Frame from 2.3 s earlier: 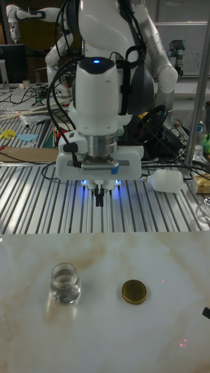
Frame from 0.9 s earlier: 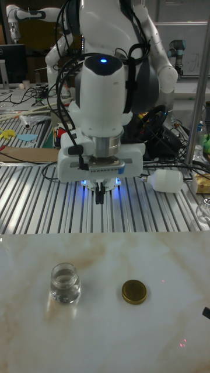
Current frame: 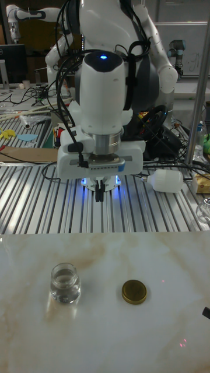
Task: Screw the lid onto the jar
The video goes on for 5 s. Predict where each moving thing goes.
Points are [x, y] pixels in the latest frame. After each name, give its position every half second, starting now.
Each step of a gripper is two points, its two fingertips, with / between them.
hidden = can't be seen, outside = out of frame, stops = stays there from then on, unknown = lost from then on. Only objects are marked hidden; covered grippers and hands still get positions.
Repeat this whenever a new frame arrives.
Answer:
robot gripper: [97, 201]/[101, 201] [97, 201]/[101, 201] [97, 201]/[101, 201] [98, 205]/[102, 205] [98, 209]/[103, 209] [99, 212]/[104, 212] [103, 212]/[107, 212] [108, 211]/[112, 211] [108, 213]/[112, 213] stops

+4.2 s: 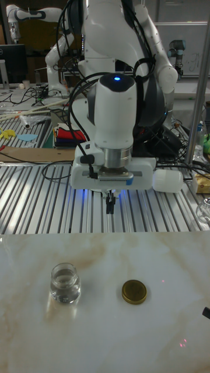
robot gripper: [108, 213]/[112, 213] [108, 213]/[112, 213] [108, 213]/[112, 213] [111, 217]/[115, 217] [114, 222]/[118, 222] [116, 227]/[120, 227] [117, 233]/[121, 233] [118, 241]/[122, 241] [119, 245]/[123, 245] [121, 247]/[125, 247] [127, 250]/[131, 250]

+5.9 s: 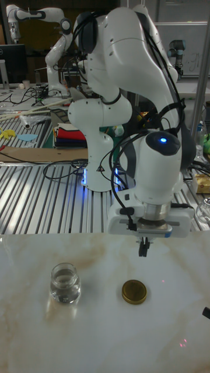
robot gripper: [140, 256]/[144, 256] [142, 258]/[146, 258] [145, 260]/[149, 260] [145, 260]/[149, 261] [146, 262]/[150, 262] [149, 263]/[153, 264] [150, 265]/[154, 265] [151, 267]/[155, 267] [151, 269]/[156, 269] [152, 270]/[156, 270] [152, 270]/[156, 271]

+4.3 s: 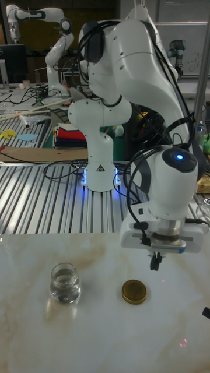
robot gripper: [152, 270]/[156, 270] [152, 270]/[156, 271] [149, 270]/[153, 270] [143, 268]/[147, 268] [139, 275]/[143, 275] [136, 278]/[143, 279] [133, 280]/[144, 280] [130, 281]/[146, 282] [127, 283]/[148, 283] [123, 284]/[149, 285] [120, 286]/[151, 287]

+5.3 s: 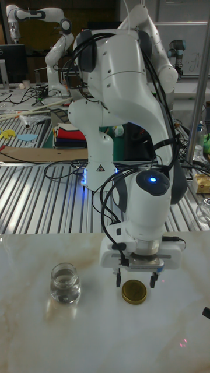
robot gripper: [118, 287]/[152, 287] [118, 271]/[152, 272] [117, 255]/[152, 256] [117, 256]/[152, 256] [118, 259]/[152, 258] [118, 266]/[152, 265] [119, 271]/[152, 270] [119, 277]/[152, 276] [118, 279]/[152, 278] [119, 282]/[153, 282] [119, 286]/[152, 285]

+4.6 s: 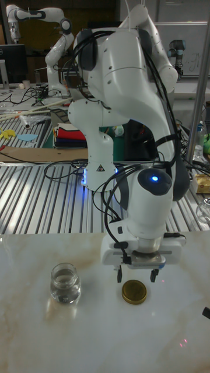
robot gripper: [119, 282]/[153, 282] [119, 287]/[152, 286] [118, 292]/[151, 291] [118, 294]/[151, 293] [118, 296]/[151, 294] [118, 296]/[151, 294] [119, 296]/[151, 294] [119, 297]/[151, 295] [120, 297]/[150, 295] [121, 297]/[149, 295] [121, 294]/[148, 293]

